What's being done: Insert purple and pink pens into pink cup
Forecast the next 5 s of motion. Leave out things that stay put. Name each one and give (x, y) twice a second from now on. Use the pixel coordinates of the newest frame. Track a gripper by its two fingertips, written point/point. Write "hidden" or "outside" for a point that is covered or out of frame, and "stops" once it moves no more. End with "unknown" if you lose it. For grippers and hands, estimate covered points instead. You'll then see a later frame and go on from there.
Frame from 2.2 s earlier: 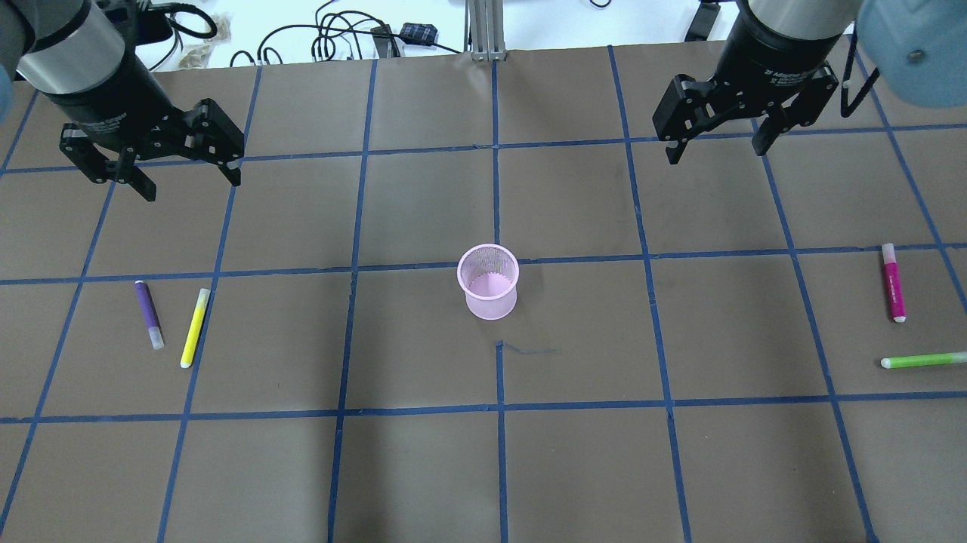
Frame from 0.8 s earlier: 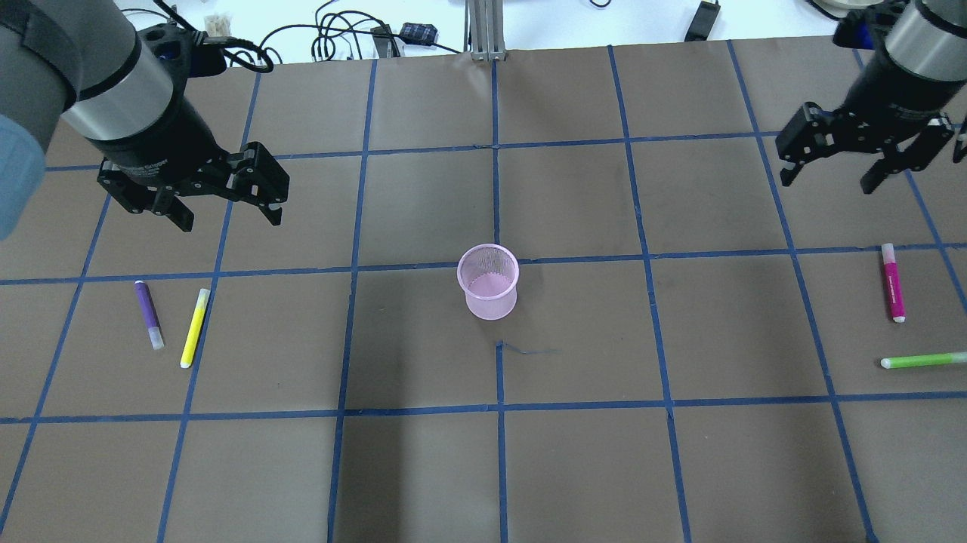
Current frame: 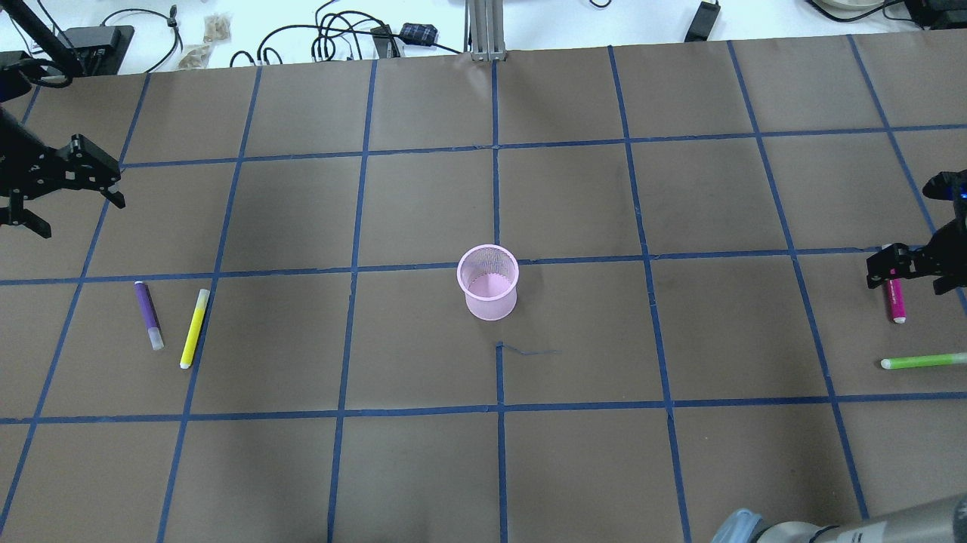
purple pen: (148, 314) (148, 314) (148, 314) (148, 314) (148, 314) (145, 310) (141, 303) (110, 248) (176, 223) (252, 201) (323, 184)
pink pen: (893, 282) (893, 282) (887, 279) (818, 247) (749, 215) (621, 238) (459, 293) (445, 287) (449, 283) (455, 278) (460, 275)
robot's left gripper: (54, 231)/(122, 204) (84, 255)/(141, 229) (91, 284)/(143, 256) (105, 294)/(152, 267) (121, 299)/(160, 277) (134, 296)/(153, 286) (129, 282)/(138, 277) (93, 221)/(103, 217) (150, 161)/(162, 157) (231, 149)/(243, 144) (293, 154)/(303, 147)
robot's right gripper: (878, 278)/(941, 284) (872, 294)/(928, 301) (893, 308)/(910, 310) (906, 289)/(918, 290) (805, 241)/(816, 243) (574, 234)/(583, 242) (443, 298)/(452, 309) (424, 297)/(432, 307) (441, 280)/(447, 290) stops

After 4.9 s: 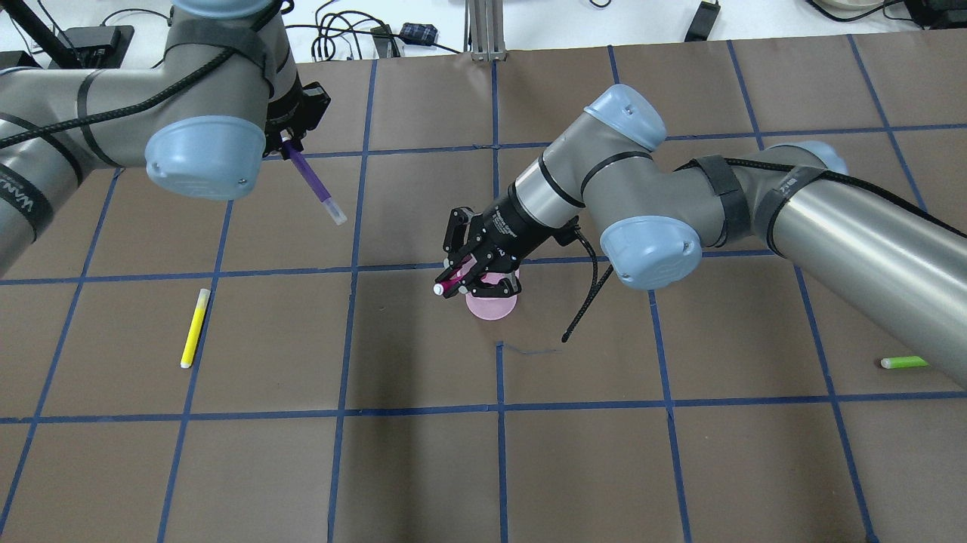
purple pen: (314, 183) (360, 193) (406, 203) (452, 213) hidden hidden hidden (488, 267) stops
robot's left gripper: (285, 153)/(295, 147) (322, 156)/(332, 149) (375, 171)/(384, 163) (417, 187)/(426, 180) (441, 212)/(450, 206) (456, 228)/(464, 222) (447, 236)/(480, 213) (415, 202)/(473, 184) (309, 171)/(376, 162) (206, 174)/(278, 167) (191, 204)/(268, 197)
robot's right gripper: (442, 283)/(448, 294) (458, 253)/(476, 284) (525, 187)/(562, 230) (634, 153)/(695, 183) (696, 118)/(775, 132) (694, 149)/(775, 157) (692, 173)/(769, 162) (688, 197)/(762, 183) (680, 197)/(757, 194) stops

